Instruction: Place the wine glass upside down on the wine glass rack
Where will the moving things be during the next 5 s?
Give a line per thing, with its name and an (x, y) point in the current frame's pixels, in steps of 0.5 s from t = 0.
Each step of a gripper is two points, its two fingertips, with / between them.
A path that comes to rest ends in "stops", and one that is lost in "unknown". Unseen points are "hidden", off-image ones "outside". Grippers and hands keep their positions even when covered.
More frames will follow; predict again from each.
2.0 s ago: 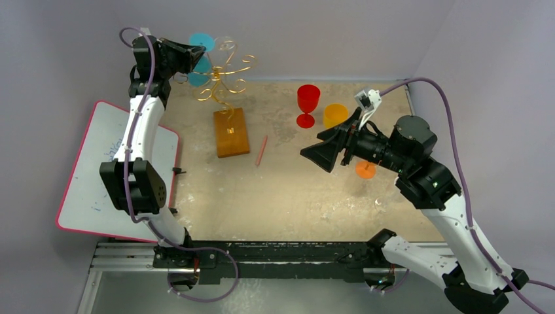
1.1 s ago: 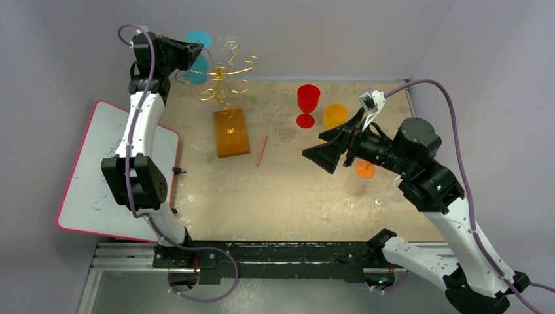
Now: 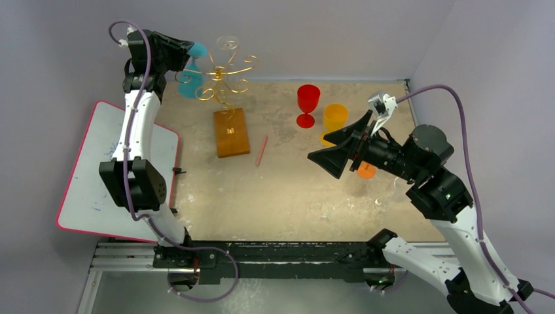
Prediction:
blue wine glass: (192, 74) (206, 72) stops
clear wine glass: (395, 193) (395, 193) (395, 193) (395, 193) (395, 193) (395, 193) (395, 193) (395, 193) (393, 192) (385, 185) (373, 177)
robot's left gripper: (189, 52)/(191, 44) (177, 61)/(183, 47) (151, 59)/(165, 40) (158, 94)/(176, 77) (168, 123)/(187, 107) (192, 141)/(212, 132) (201, 147)/(220, 141) (202, 149)/(220, 143) (203, 148)/(221, 143) (206, 145)/(222, 140) (207, 146)/(223, 143)
robot's right gripper: (309, 152)/(324, 135) (312, 154)/(326, 136) (305, 151)/(321, 139) (309, 128)/(333, 133) (332, 133)/(353, 145) (373, 142)/(386, 154) (403, 161)/(409, 171) (395, 172)/(399, 180) (394, 176)/(395, 177) (386, 170)/(387, 171) (380, 162)/(381, 163)

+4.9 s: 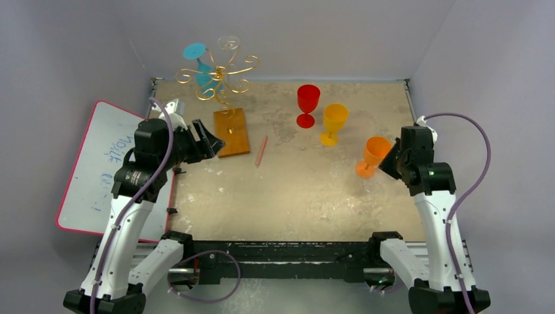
clear wine glass: (379, 180) (357, 171) (334, 167) (316, 154) (292, 154) (276, 152) (272, 153) (266, 154) (264, 152) (247, 139) (225, 109)
robot's left gripper: (207, 146)/(223, 143) (202, 140)/(219, 139) (203, 131)/(220, 134) (218, 128)/(232, 140) (229, 147)/(238, 167) (235, 160)/(238, 184) (239, 163)/(240, 185) (241, 170)/(241, 181) (241, 181)/(241, 183) (238, 175)/(238, 177) (234, 151)/(234, 153)
robot's right gripper: (383, 164)/(384, 165) (365, 159)/(366, 159) (344, 158)/(345, 157) (329, 150)/(329, 150) (310, 146)/(310, 146) (295, 144)/(295, 143) (289, 143)/(288, 143) (283, 141)/(283, 141) (278, 136)/(277, 133) (275, 126)/(279, 116) (286, 116)/(296, 105)

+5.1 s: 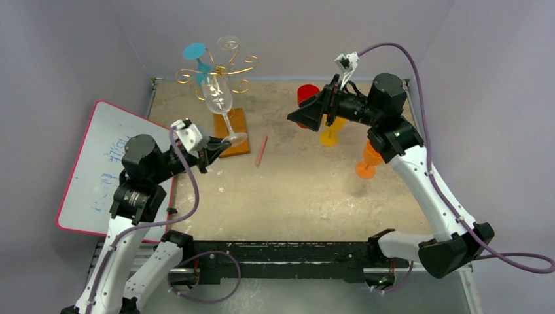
clear wine glass: (220, 102) (153, 77) (156, 91) (171, 102) (184, 105) (186, 99) (185, 93) (180, 86) (179, 88) (179, 92) (184, 100)
robot's left gripper: (229, 140)/(230, 142) (187, 89)/(188, 89) (178, 91)/(179, 89) (193, 95)/(193, 93) (199, 86)/(199, 84) (198, 77)/(198, 76) (196, 70)/(196, 68) (187, 61)/(187, 59) (186, 66)/(186, 64) (183, 69)/(183, 68) (190, 79)/(190, 78)
robot's right gripper: (288, 115)/(299, 104) (292, 118)/(304, 108) (300, 127)/(314, 113) (303, 133)/(317, 117) (305, 134)/(320, 118) (306, 133)/(322, 118) stops

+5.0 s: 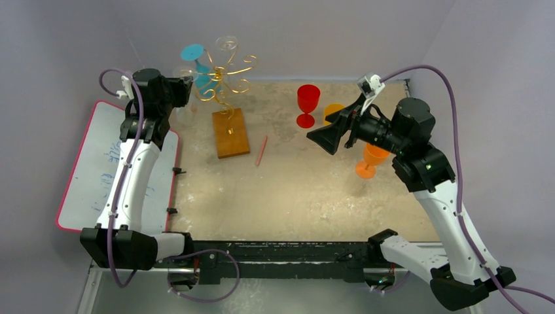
orange wine glass: (374, 156) (374, 156) (374, 156) (374, 156) (374, 156) (374, 156) (374, 156) (374, 156) (374, 157) (370, 153) (344, 145)
robot's left gripper: (190, 79)/(190, 78) (190, 83)/(190, 81) (191, 87)/(191, 83) (187, 97)/(189, 85) (164, 102)/(176, 84) (193, 95)/(209, 90) (216, 93)/(229, 95) (218, 93)/(231, 95) (217, 92)/(231, 94) stops
robot's right gripper: (308, 132)/(326, 117) (309, 132)/(326, 117) (310, 131)/(328, 116) (311, 128)/(332, 117) (322, 122)/(348, 119) (348, 126)/(377, 134) (368, 138)/(378, 141) (367, 144)/(372, 146) (366, 147)/(368, 147) (366, 144)/(367, 144) (356, 127)/(356, 127)

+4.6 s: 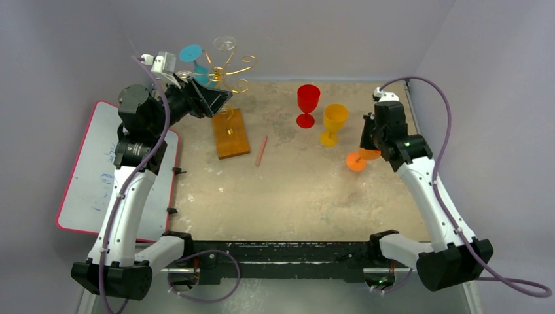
orange wine glass: (369, 152) (335, 142) (304, 138) (284, 148) (276, 145) (275, 147) (273, 146) (265, 132) (251, 111) (219, 83) (199, 101)
robot's left gripper: (216, 89)/(230, 92) (226, 94)/(239, 102) (239, 130)/(246, 153) (242, 144)/(245, 170) (244, 153)/(244, 174) (244, 164)/(244, 171) (244, 171)/(243, 173) (243, 169)/(243, 171) (242, 153)/(242, 154) (225, 113)/(226, 113) (208, 111)/(208, 111)
robot's right gripper: (364, 138)/(365, 138) (347, 128)/(347, 128) (321, 130)/(321, 130) (303, 137)/(303, 137) (296, 134)/(296, 133) (295, 135)/(295, 135) (294, 132)/(294, 129) (295, 127)/(297, 115) (298, 122)/(305, 112) (300, 118)/(311, 110) (298, 116)/(311, 109)

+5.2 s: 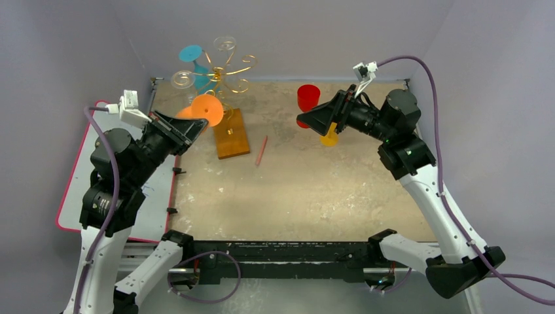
orange wine glass: (196, 115) (216, 127) (228, 113) (222, 107) (215, 101) (210, 97) (205, 98) (202, 99) (205, 103) (210, 106) (211, 108)
robot's left gripper: (206, 120)/(206, 119) (219, 121)/(220, 120) (229, 105)/(230, 104) (220, 92)/(220, 91) (217, 88)/(217, 87) (211, 84)/(211, 83) (207, 84)/(207, 83) (205, 87)/(205, 86) (207, 90)/(207, 89) (213, 96)/(213, 95) (214, 99)/(214, 98)
robot's right gripper: (298, 116)/(311, 109) (300, 117)/(313, 108) (304, 116)/(318, 106) (307, 117)/(322, 107) (307, 118)/(323, 108) stops

